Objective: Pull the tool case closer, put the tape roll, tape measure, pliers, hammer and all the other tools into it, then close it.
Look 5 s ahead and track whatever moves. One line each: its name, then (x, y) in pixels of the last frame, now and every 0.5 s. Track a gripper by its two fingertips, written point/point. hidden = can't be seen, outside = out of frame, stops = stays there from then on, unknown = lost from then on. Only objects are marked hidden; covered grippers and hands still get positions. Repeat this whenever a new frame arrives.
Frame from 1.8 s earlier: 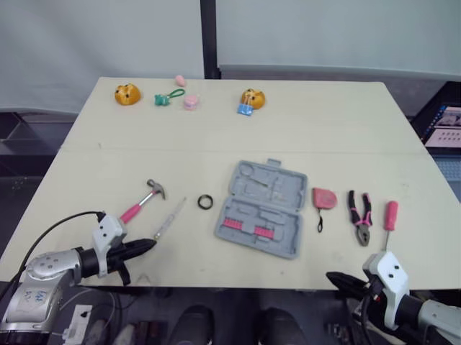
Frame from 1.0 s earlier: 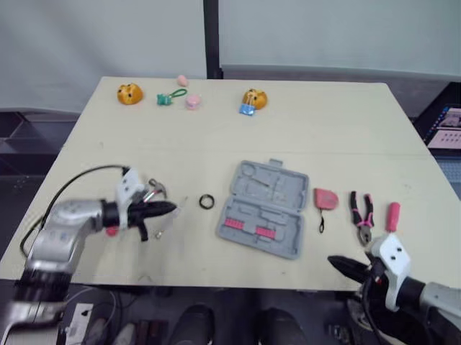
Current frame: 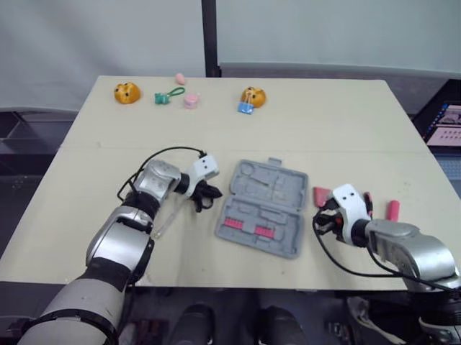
grey tool case: (263, 208) (263, 208) (261, 210) (259, 215) (256, 227) (253, 240) (252, 246) (253, 250) stops
left gripper: (223, 196)/(221, 193) (230, 196)/(230, 193) (231, 198)/(230, 196) (230, 203)/(229, 200) (224, 216)/(223, 214) (219, 229)/(217, 227) (217, 237)/(216, 234) (216, 242)/(216, 240) (205, 245)/(205, 242) (180, 242)/(180, 240) (159, 243)/(157, 238)
right gripper: (314, 220)/(316, 217) (305, 212)/(306, 209) (300, 214)/(302, 211) (296, 217)/(298, 214) (294, 227)/(295, 225) (291, 238)/(292, 235) (291, 243)/(292, 240) (291, 246)/(292, 243) (298, 251)/(299, 248) (315, 259)/(316, 257) (328, 265)/(332, 259)

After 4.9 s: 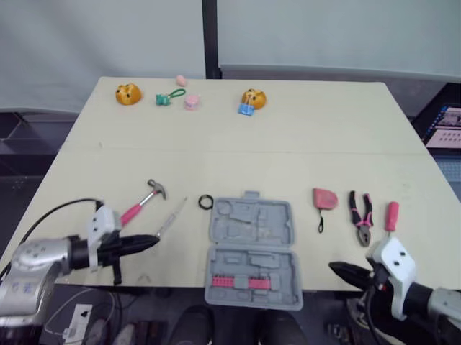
black tape roll: (205, 202) (205, 202) (205, 202) (205, 202) (205, 202) (205, 202) (205, 202) (205, 202) (205, 202) (204, 199) (202, 193)
left gripper: (160, 240)/(159, 238) (155, 253)/(146, 239) (151, 261)/(138, 235) (149, 248)/(151, 216) (163, 224)/(175, 194) (180, 209)/(195, 185) (184, 217)/(201, 196) (189, 222)/(205, 203) (194, 222)/(207, 204) (197, 218)/(207, 202) (198, 206)/(204, 196)
right gripper: (328, 266)/(330, 263) (325, 263)/(339, 245) (321, 261)/(344, 230) (310, 259)/(332, 227) (303, 257)/(325, 225) (298, 256)/(322, 226) (294, 261)/(320, 232) (294, 268)/(320, 238) (295, 275)/(322, 244) (296, 277)/(324, 246) (297, 276)/(326, 246)

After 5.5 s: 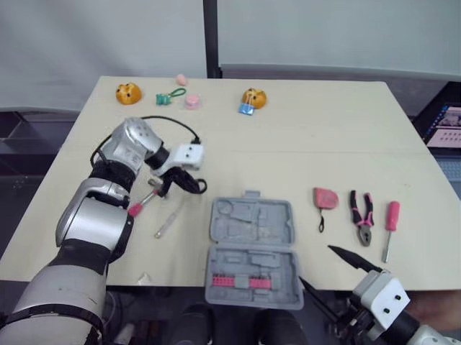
black tape roll: (200, 186) (212, 196) (224, 206) stops
left gripper: (200, 193)/(200, 190) (212, 203)/(213, 199) (224, 212)/(226, 209) (225, 212)/(227, 208) (224, 213)/(227, 208) (223, 212)/(227, 205) (223, 202)/(226, 191) (222, 206)/(224, 194) (230, 212)/(230, 198) (234, 210)/(233, 198) (235, 210)/(234, 198)
right gripper: (298, 276)/(328, 246) (302, 278)/(332, 248) (306, 280)/(336, 250) (309, 283)/(339, 253) (312, 284)/(342, 254) (313, 284)/(344, 254) (313, 281)/(345, 251) (314, 279)/(346, 249) (315, 278)/(346, 248) stops

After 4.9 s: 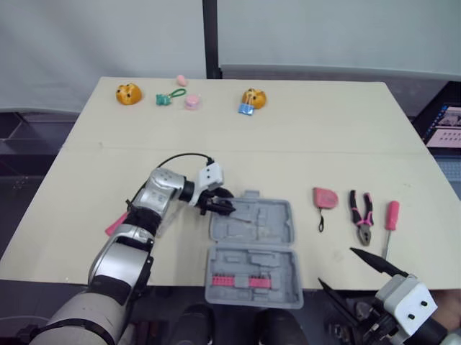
left gripper: (236, 210)/(234, 198) (235, 208)/(234, 199) (235, 207)/(235, 201) (234, 205)/(235, 202) (234, 209)/(232, 199) (233, 207)/(232, 202) (229, 208)/(229, 203) (210, 213)/(209, 206) (159, 287)/(157, 277) (175, 272)/(174, 262) (192, 256)/(191, 247)
right gripper: (318, 278)/(349, 248) (318, 278)/(350, 248) (318, 278)/(350, 248) (318, 278)/(350, 249) (318, 278)/(350, 248) (318, 277)/(349, 248) (318, 275)/(349, 246) (318, 277)/(347, 248) (322, 291)/(348, 265) (323, 264)/(349, 244) (324, 237)/(351, 222)

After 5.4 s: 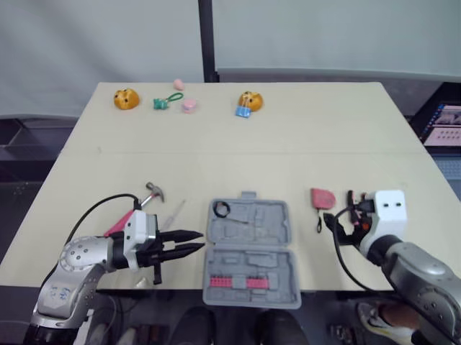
pink tape measure: (322, 199) (321, 198) (318, 198) (318, 198) (318, 198) (318, 198) (314, 208) (315, 225) (317, 242) (317, 247) (318, 248)
left gripper: (205, 244)/(204, 235) (205, 241)/(203, 232) (204, 239)/(202, 230) (202, 241)/(198, 229) (201, 253)/(192, 218) (201, 253)/(192, 218) (202, 252)/(192, 218) (203, 254)/(195, 219) (204, 256)/(197, 220) stops
right gripper: (324, 215)/(353, 205) (314, 217)/(341, 213) (303, 214)/(332, 213) (300, 213)/(329, 212) (300, 213)/(328, 212) (312, 211)/(316, 211) (313, 226)/(316, 226) (315, 244)/(318, 244) (316, 263)/(319, 263) (319, 270)/(330, 265) (323, 275)/(343, 262)

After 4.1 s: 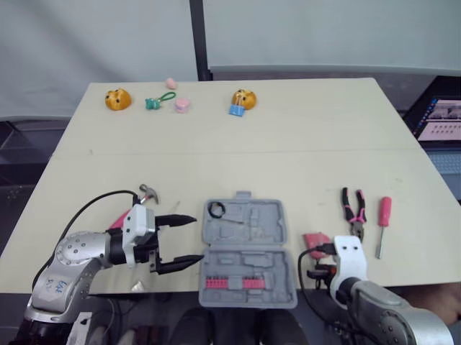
pink tape measure: (317, 246) (317, 247) (318, 249) (321, 250) (324, 252) (324, 252) (324, 252) (324, 252) (324, 252) (324, 250) (323, 236)
left gripper: (205, 256)/(197, 220) (205, 257)/(198, 221) (206, 259)/(199, 223) (211, 259)/(206, 223) (206, 251)/(200, 217) (196, 249)/(187, 215) (192, 255)/(184, 220) (190, 264)/(184, 226) (187, 273)/(184, 231) (185, 276)/(184, 234) (187, 272)/(185, 230)
right gripper: (316, 267)/(319, 267) (320, 271)/(332, 264) (323, 276)/(345, 262) (334, 268)/(359, 246) (330, 268)/(340, 236) (323, 271)/(322, 236) (324, 268)/(322, 235) (323, 267)/(322, 235) (322, 266)/(323, 235) (322, 263)/(323, 236) (321, 249)/(323, 224)

